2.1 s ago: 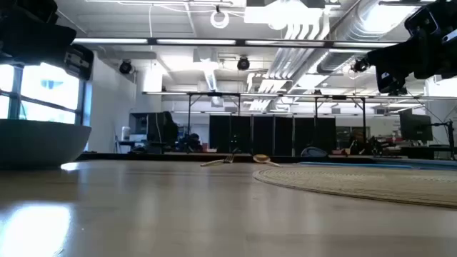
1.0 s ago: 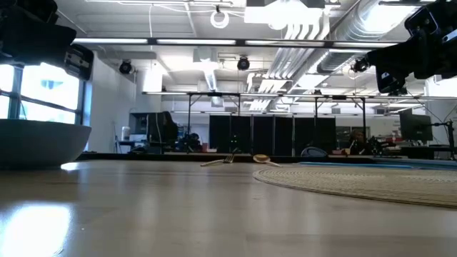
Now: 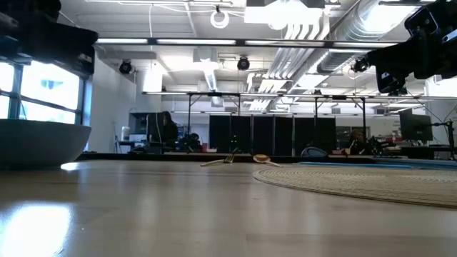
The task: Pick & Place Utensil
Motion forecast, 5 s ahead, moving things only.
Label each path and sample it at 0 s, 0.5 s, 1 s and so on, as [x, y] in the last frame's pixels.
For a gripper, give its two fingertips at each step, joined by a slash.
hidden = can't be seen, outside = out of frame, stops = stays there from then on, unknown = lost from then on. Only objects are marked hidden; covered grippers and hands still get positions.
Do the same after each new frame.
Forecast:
robot's left gripper: [98, 41]/[97, 41] [114, 32]/[114, 31] [145, 58]/[145, 57] [147, 44]/[147, 44] [141, 50]/[141, 50] [123, 93]/[123, 93] [119, 99]/[118, 99] [81, 100]/[80, 100] [74, 112]/[71, 111] [69, 126]/[68, 126] [65, 130]/[64, 132]

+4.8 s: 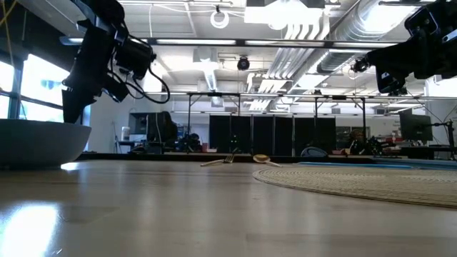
light blue bowl: [35, 143] [35, 143] [43, 143] [66, 142] [101, 139] [137, 136] [168, 136] [189, 141] [189, 145] stops
robot's left gripper: [67, 127]/[66, 128] [66, 131]/[65, 132] [66, 132]/[65, 132] [74, 134]/[74, 134] [86, 131]/[86, 131] [120, 129]/[120, 129] [172, 140]/[172, 140] [192, 142]/[192, 141] [195, 141]/[195, 139] [192, 108]/[192, 104] [165, 65]/[161, 59]

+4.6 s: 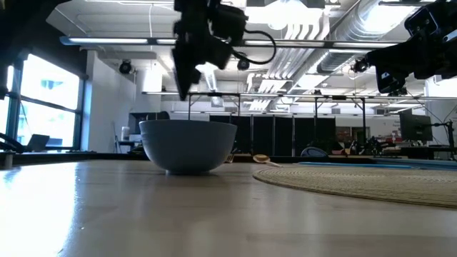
light blue bowl: [188, 146] [188, 146] [188, 146] [188, 146] [188, 146] [188, 146] [188, 146] [188, 146] [189, 143] [190, 140] [229, 116]
robot's left gripper: [179, 101]/[179, 96] [164, 55]/[159, 49] [111, 70]/[104, 65] [93, 90]/[86, 87] [119, 62]/[113, 58] [124, 66]/[122, 64] [130, 72]/[129, 71] [135, 83]/[134, 83] [137, 86]/[137, 88] stops
robot's right gripper: [366, 58]/[366, 58] [366, 58]/[366, 58] [366, 56]/[365, 57] [368, 5]/[368, 5] [340, 13]/[340, 13] [253, 26]/[253, 29] [193, 65]/[194, 72] [185, 121]/[185, 123] [190, 133]/[188, 132] [187, 132]/[187, 132] [219, 98]/[219, 98]

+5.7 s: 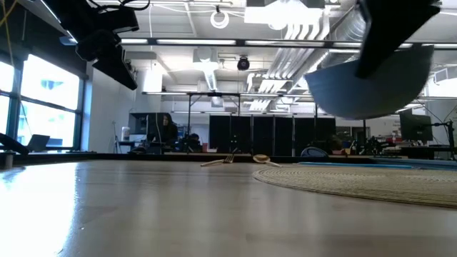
light blue bowl: [371, 85] [393, 112] [389, 137] [386, 147] stops
robot's left gripper: [137, 87]/[136, 88] [137, 87]/[136, 88] [139, 85]/[139, 86] [139, 85]/[139, 86] [139, 85]/[139, 86] [139, 80]/[136, 79] [72, 42]/[61, 28] [10, 50]/[0, 38] outside outside outside
robot's right gripper: [361, 76]/[361, 76] [382, 100]/[382, 99] [381, 136]/[381, 136] [383, 126]/[382, 126] [396, 126]/[394, 128] [345, 50]/[342, 57] outside/[283, 1] [270, 15]/[272, 20] stops

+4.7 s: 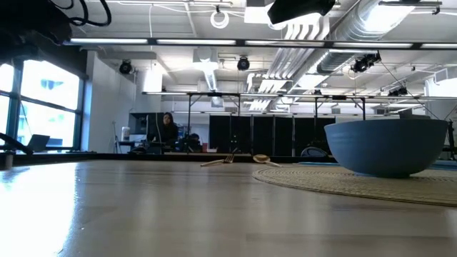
green cup: hidden hidden hidden [0, 114] [10, 117] [52, 113] [94, 112] [114, 114] [135, 121] [141, 124] [141, 124]
robot's left gripper: outside outside outside outside [29, 102]/[26, 102] [103, 90]/[101, 89] [122, 102]/[121, 102] [131, 99]/[130, 98] [147, 101]/[139, 99] [171, 84]/[164, 82] [139, 72]/[134, 67]
robot's right gripper: [269, 17]/[271, 21] [269, 17]/[271, 21] [269, 17]/[271, 21] [269, 17]/[271, 21] [251, 30]/[253, 35] [219, 75]/[221, 77] [188, 93]/[192, 95] [187, 94]/[193, 97] [187, 95]/[193, 97] [191, 100]/[198, 105] [171, 118]/[185, 125]

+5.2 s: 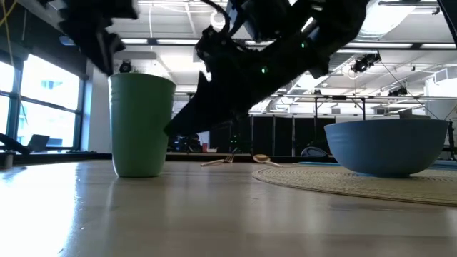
green cup: [141, 124] [140, 124] [143, 124] [158, 123] [167, 110] [182, 77] [186, 62] [206, 49] [248, 56] [304, 74] [344, 84]
robot's left gripper: [111, 77]/[105, 73] [89, 123]/[78, 121] [121, 123]/[112, 121] [125, 131]/[116, 130] [119, 137]/[110, 137] [120, 137]/[111, 137] [120, 137]/[111, 137] [113, 138]/[103, 137] [111, 140]/[101, 139] [110, 140]/[100, 139] [118, 137]/[109, 136]
robot's right gripper: [167, 130]/[179, 132] [148, 134]/[161, 133] [139, 111]/[152, 116] [134, 120]/[149, 124] [147, 99]/[160, 109] [163, 64]/[176, 77] [167, 60]/[177, 73] [187, 37]/[196, 50] [233, 63]/[244, 64] [297, 80]/[311, 69] [340, 102]/[359, 98]

